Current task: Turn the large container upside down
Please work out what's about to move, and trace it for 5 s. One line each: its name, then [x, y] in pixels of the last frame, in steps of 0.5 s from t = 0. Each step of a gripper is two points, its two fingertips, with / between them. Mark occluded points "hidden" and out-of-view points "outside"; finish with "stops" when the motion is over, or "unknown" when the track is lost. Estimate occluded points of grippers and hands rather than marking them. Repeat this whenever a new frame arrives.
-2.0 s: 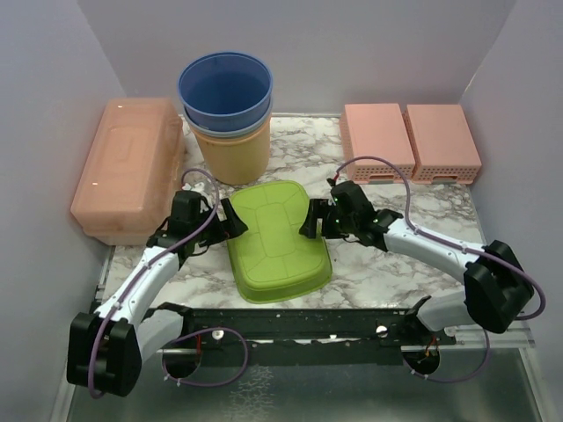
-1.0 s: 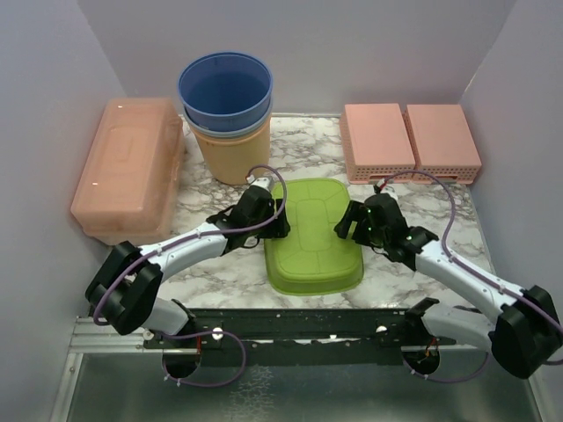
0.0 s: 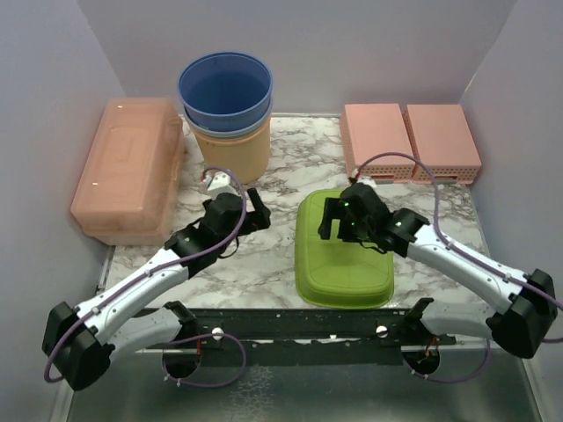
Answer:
green plastic tub: [344, 248] [357, 245] [370, 243] [384, 242] [397, 242] [406, 242] [406, 242] [411, 243] [435, 246] [436, 246] [443, 246]
robot's left gripper: [240, 217]/[269, 211] [188, 218]/[219, 208] [182, 223]/[214, 215] [184, 223]/[216, 215] stops
robot's right gripper: [321, 230]/[351, 232] [310, 247]/[342, 244] [337, 244]/[370, 245] [319, 233]/[349, 230] [354, 238]/[385, 239] [368, 232]/[400, 238] [351, 218]/[383, 220] [370, 219]/[400, 225] [393, 216]/[423, 225] [357, 207]/[384, 215] [364, 231]/[392, 243]

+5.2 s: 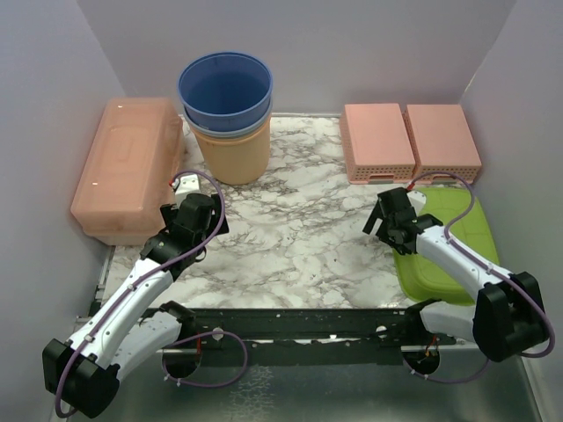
large blue bucket: [229, 111] [229, 111] [229, 111] [229, 111] [229, 111] [229, 111] [232, 113] [236, 125] [224, 152] [219, 167] [218, 168]
grey bucket: [230, 124] [230, 124] [230, 124] [230, 124] [230, 124] [230, 124] [233, 126] [237, 140] [225, 168] [221, 183] [221, 184]
tan bucket: [232, 138] [232, 138] [232, 138] [232, 138] [232, 138] [232, 138] [235, 140] [238, 153] [225, 181] [223, 196] [223, 196]
robot's left gripper: [186, 224]/[218, 217] [187, 224]/[219, 217] [188, 223]/[220, 217] [198, 176]/[231, 168] [183, 113]/[213, 95] [174, 113]/[196, 100] [185, 103]/[190, 101] [186, 107]/[187, 107] [175, 136]/[176, 136] [165, 150]/[167, 150] [165, 153]/[167, 152]
robot's right gripper: [372, 229]/[399, 243] [382, 228]/[410, 242] [351, 208]/[373, 218] [333, 183]/[350, 194] [330, 180]/[347, 190] [331, 182]/[348, 192] [330, 184]/[346, 194] [304, 159]/[320, 167] [264, 130]/[278, 135] [249, 146]/[264, 150] [257, 148]/[262, 149]

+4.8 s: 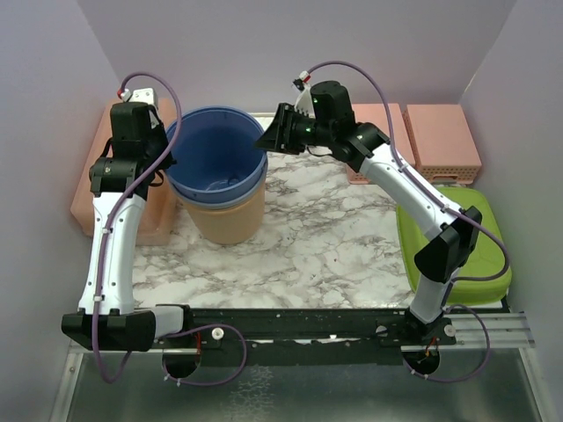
large blue bucket: [218, 168] [218, 168] [217, 169] [216, 169] [214, 167] [215, 162] [215, 156] [210, 144] [208, 144] [212, 152] [217, 151]
grey bucket: [221, 184] [221, 184] [219, 184] [219, 185] [219, 183] [219, 177] [219, 169] [216, 159] [213, 163] [216, 164] [218, 164]
tan bucket: [223, 196] [223, 196] [221, 197] [221, 197] [221, 196] [222, 189] [223, 180] [220, 171] stops
robot's left gripper: [165, 153]/[167, 152] [165, 153]/[166, 152] [164, 154]/[166, 154] [140, 159]/[175, 145] [118, 157]/[152, 134] [150, 192]/[171, 173] [175, 170]/[176, 169] [162, 154]/[162, 154] [161, 155]/[161, 155] [166, 159]/[166, 159] [169, 149]/[169, 149]
robot's right gripper: [254, 147]/[262, 149] [255, 145]/[262, 147] [258, 146]/[260, 147] [258, 145]/[260, 146] [260, 140]/[261, 141] [262, 137]/[263, 138] [263, 140]/[264, 140] [260, 135]/[260, 135] [259, 136]/[260, 137] [256, 136]/[264, 143] [283, 138]/[295, 144]

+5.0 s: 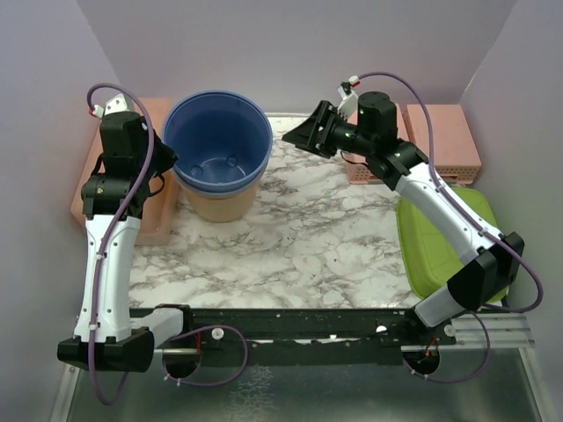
large blue bucket: [217, 151] [215, 148] [211, 147] [208, 147] [208, 146] [207, 142] [205, 137] [203, 131] stops
robot's left gripper: [170, 150]/[170, 150] [167, 143]/[167, 143] [164, 144]/[164, 144] [164, 140]/[164, 140] [165, 139]/[165, 139] [163, 139]/[163, 139] [157, 134]/[157, 134] [151, 132]/[151, 132] stops
robot's right gripper: [284, 138]/[295, 144] [262, 166]/[275, 171] [247, 166]/[259, 173] [247, 167]/[259, 173] [247, 167]/[259, 173] [247, 168]/[259, 175] [245, 169]/[257, 177] [252, 160]/[264, 167] [260, 122]/[272, 127] [250, 124]/[258, 127] [254, 123]/[255, 124]

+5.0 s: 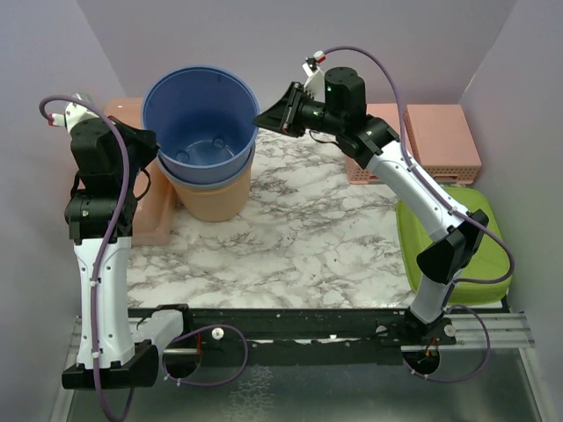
large blue bucket: [202, 129] [200, 121] [220, 100] [243, 76] [271, 100] [291, 136] [299, 155] [298, 164] [300, 164] [300, 157] [301, 153]
robot's left gripper: [152, 132]/[152, 132] [149, 127]/[149, 127] [146, 96]/[146, 96] [178, 79]/[178, 79] [225, 89]/[225, 89] [255, 133]/[255, 133] [253, 152]/[253, 152] [255, 158]/[255, 158] [255, 158]/[255, 158] [257, 156]/[257, 156] [259, 154]/[259, 154]
robot's right gripper: [254, 123]/[255, 124] [252, 120]/[253, 121] [261, 111]/[262, 111] [301, 111]/[302, 110] [333, 127]/[334, 127] [349, 145]/[351, 146] [341, 161]/[344, 163] [343, 168]/[343, 172] [340, 169]/[339, 171] [341, 164]/[339, 167] [341, 164]/[340, 165]

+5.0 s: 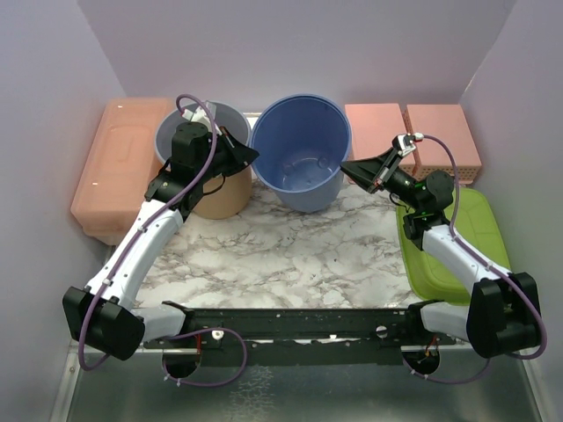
large blue bucket: [301, 153] [302, 158] [305, 165] [307, 169] [323, 177] [357, 188] [353, 201] [314, 216] [275, 233] [250, 249] [224, 265]
robot's left gripper: [259, 154]/[259, 154] [259, 155]/[259, 155] [259, 164]/[272, 160] [259, 169]/[278, 164] [254, 175]/[277, 171] [239, 175]/[265, 171] [213, 151]/[245, 148] [235, 145]/[265, 146] [268, 155]/[293, 164] [240, 188]/[262, 197] [212, 181]/[241, 188]
robot's right gripper: [341, 164]/[340, 165] [340, 164]/[340, 164] [345, 158]/[345, 158] [350, 166]/[350, 166] [351, 175]/[351, 175] [359, 166]/[359, 166] [361, 176]/[361, 176] [356, 183]/[358, 183] [342, 197]/[348, 198] [337, 198]/[344, 199] [288, 235]/[295, 232]

